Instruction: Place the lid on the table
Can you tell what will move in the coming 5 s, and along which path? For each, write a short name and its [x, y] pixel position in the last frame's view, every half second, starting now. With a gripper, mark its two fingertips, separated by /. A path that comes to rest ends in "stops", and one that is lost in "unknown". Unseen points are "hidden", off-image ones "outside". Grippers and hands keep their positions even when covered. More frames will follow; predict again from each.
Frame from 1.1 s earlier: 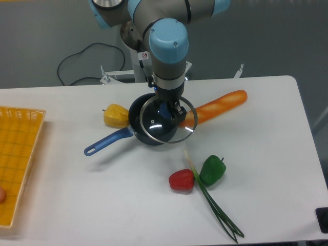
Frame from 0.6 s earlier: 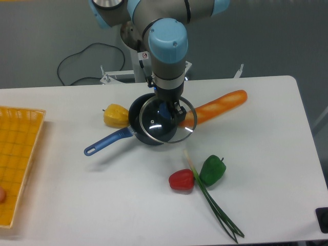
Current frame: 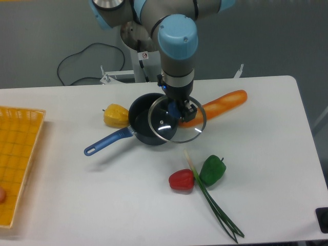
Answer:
glass lid with blue knob: [177, 118] [195, 121] [215, 125] [228, 132] [235, 139] [242, 144] [249, 142] [250, 145] [248, 146] [246, 148] [246, 148]
gripper: [182, 119]/[173, 105] [202, 120]/[191, 107] [223, 123]/[211, 110] [236, 134]/[224, 122] [244, 140]/[232, 127] [249, 147]/[238, 135] [256, 144]/[245, 132] [259, 146]/[248, 134] [255, 149]/[244, 136] stops

